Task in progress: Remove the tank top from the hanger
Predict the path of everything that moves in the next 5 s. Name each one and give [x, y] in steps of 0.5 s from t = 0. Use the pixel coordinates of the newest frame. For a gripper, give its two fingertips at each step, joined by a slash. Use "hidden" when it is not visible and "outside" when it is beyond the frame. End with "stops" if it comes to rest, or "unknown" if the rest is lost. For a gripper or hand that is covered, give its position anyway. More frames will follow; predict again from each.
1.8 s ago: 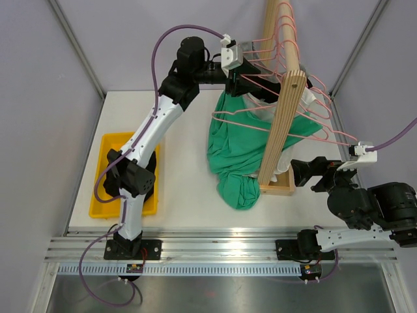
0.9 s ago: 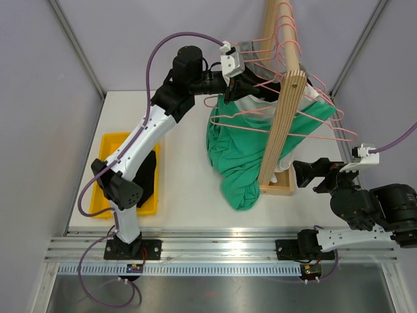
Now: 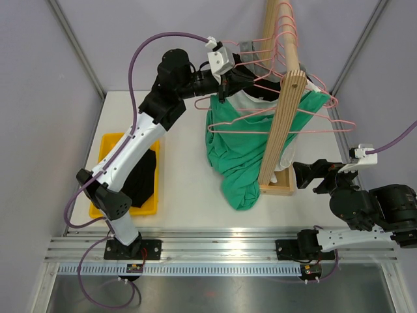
green tank top: [247, 147] [244, 149] [239, 154] [234, 157] [226, 160] [208, 163] [200, 168] [198, 171] [199, 171] [200, 171] [202, 167]
pink wire hanger: [268, 90] [257, 93] [232, 108] [213, 118] [189, 129] [164, 143] [153, 150] [148, 151] [145, 151] [145, 152] [149, 140]
robot's left gripper: [254, 80]/[254, 80] [244, 84]/[244, 84] [221, 99]/[221, 100] [205, 111]/[206, 112] [176, 125]/[176, 125] [151, 140]/[151, 140] [147, 148]/[147, 148] [139, 148]/[140, 148] [135, 149]/[135, 149] [137, 149]/[138, 149] [129, 154]/[129, 155]
robot's right gripper: [294, 162]/[320, 161] [293, 162]/[320, 161] [290, 166]/[318, 162] [287, 168]/[315, 162] [276, 167]/[305, 160] [242, 167]/[271, 155] [185, 138]/[213, 122] [181, 124]/[204, 111] [188, 123]/[195, 119] [195, 120]/[195, 120] [207, 109]/[207, 109]

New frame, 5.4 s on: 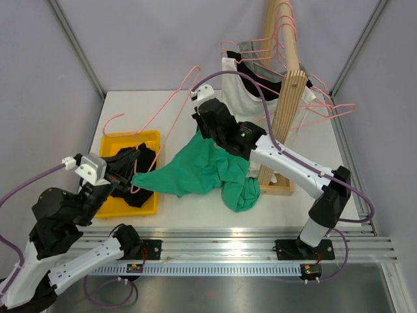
green tank top: [206, 171] [204, 181] [204, 185] [204, 186] [206, 186] [208, 186] [208, 186] stops
pink wire hanger: [153, 128] [155, 137] [155, 134] [152, 123] [153, 115] [151, 113] [145, 111] [144, 107] [175, 87] [207, 73] [236, 93]
wooden clothes rack: [281, 98] [281, 98] [281, 98] [281, 98] [285, 98] [292, 99] stops
robot's left gripper: [139, 149]/[139, 150] [151, 133]/[151, 133] [146, 131]/[146, 131] [130, 127]/[130, 128] [155, 112]/[155, 112] [139, 107]/[139, 107] [134, 109]/[135, 109] [123, 106]/[123, 107] [145, 81]/[146, 81] [174, 64]/[175, 65] [209, 66]/[209, 66]
robot's right gripper: [204, 121]/[204, 121] [193, 146]/[193, 146] [197, 145]/[197, 145] [189, 151]/[214, 136] [200, 154]/[224, 137] [217, 150]/[243, 135] [197, 149]/[221, 131] [183, 139]/[207, 118] [215, 131]/[241, 108] [288, 137]/[314, 114] [318, 136]/[346, 121]

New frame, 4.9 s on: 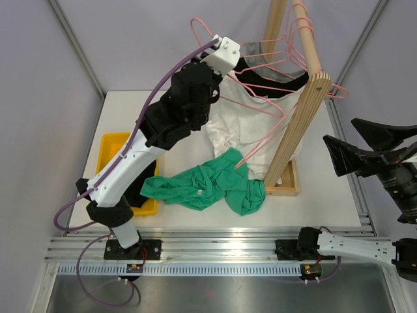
pink wire hanger: [231, 82] [239, 128] [242, 173] stops
robot's left gripper: [198, 66]/[198, 67] [212, 70]/[212, 70] [193, 83]/[202, 90] [197, 94]/[212, 116] [221, 128]/[226, 150] [241, 135]/[242, 157] [242, 138]/[243, 149] [238, 145]/[238, 150] [235, 146]/[236, 150] [233, 143]/[234, 149] [239, 153]/[240, 158]
robot's right gripper: [325, 133]/[352, 117] [310, 140]/[338, 124] [267, 141]/[295, 122] [301, 141]/[329, 124] [305, 145]/[333, 129] [314, 148]/[342, 133] [317, 149]/[345, 135] [316, 150]/[344, 136] [315, 150]/[343, 136] [314, 151]/[343, 137] [321, 152]/[349, 138]

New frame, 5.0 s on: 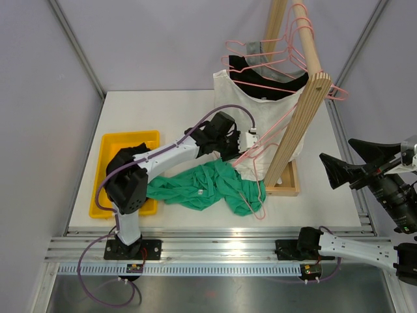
robot's left gripper: [239, 153]/[239, 157] [241, 156]/[242, 160] [241, 153]/[241, 157] [239, 149]/[240, 153] [240, 144]/[241, 149] [240, 145]/[241, 150] [239, 149]/[240, 153] [239, 151]/[240, 153] [236, 147]/[237, 148] [228, 155]/[229, 157] [212, 170]/[213, 171]

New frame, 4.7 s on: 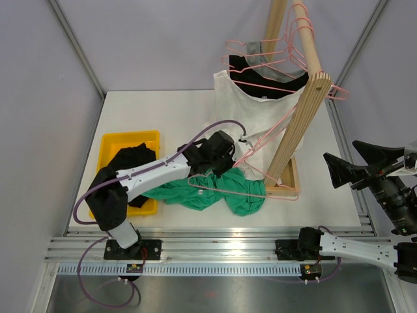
pink wire hanger: [242, 176] [234, 166] [224, 147] [213, 111] [234, 115] [253, 102] [277, 96] [291, 98] [293, 96] [295, 95] [300, 102]
robot's left gripper: [226, 167]/[227, 168] [207, 162]/[208, 162] [190, 147]/[191, 147] [188, 115]/[189, 116] [212, 115]/[212, 116] [235, 101]/[236, 101] [260, 94]/[260, 95] [270, 105]/[270, 105] [270, 102]/[270, 102] [272, 103]/[272, 103] [275, 105]/[275, 105]

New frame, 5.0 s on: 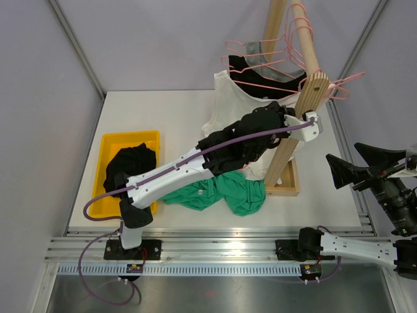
pink wire hanger: [300, 102] [297, 107] [296, 115] [298, 119] [299, 119] [298, 119] [298, 118] [297, 118] stops
pink wire hanger: [289, 117] [290, 117] [293, 117] [297, 120] [297, 120] [297, 120] [297, 119] [296, 119] stops
robot's left gripper: [275, 104]/[275, 105] [264, 102]/[270, 116] [247, 82]/[265, 112] [200, 88]/[230, 115] [193, 79]/[222, 104] [173, 100]/[198, 111] [196, 174]/[212, 186] [210, 183]/[226, 197] [209, 180]/[226, 193] [218, 192]/[219, 192] [201, 188]/[202, 188]
robot's right gripper: [327, 153]/[355, 142] [327, 152]/[354, 142] [327, 151]/[355, 141] [316, 146]/[346, 137] [283, 147]/[314, 135] [253, 157]/[280, 141] [248, 161]/[274, 145] [249, 161]/[275, 145] [259, 160]/[285, 144] [263, 159]/[290, 144] [259, 161]/[285, 146]

